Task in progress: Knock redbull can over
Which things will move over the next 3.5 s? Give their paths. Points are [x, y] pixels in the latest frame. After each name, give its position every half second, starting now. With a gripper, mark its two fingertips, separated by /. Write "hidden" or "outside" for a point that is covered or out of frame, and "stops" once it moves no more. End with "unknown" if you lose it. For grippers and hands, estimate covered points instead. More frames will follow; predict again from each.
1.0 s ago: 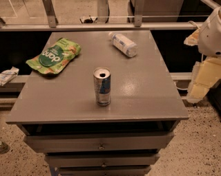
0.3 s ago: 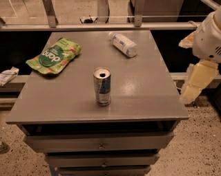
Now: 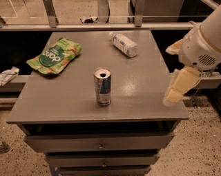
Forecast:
blue and silver Red Bull can: [103, 86] [103, 86] [103, 86] [101, 85] [100, 84] [92, 79] [90, 79] [90, 79]
robot gripper: [167, 103]/[167, 51] [141, 104]/[146, 56] [119, 105]/[128, 62] [108, 98]/[120, 58] [96, 91]/[112, 54] [88, 82]/[105, 50] [92, 78]/[108, 48] [99, 76]/[113, 47]

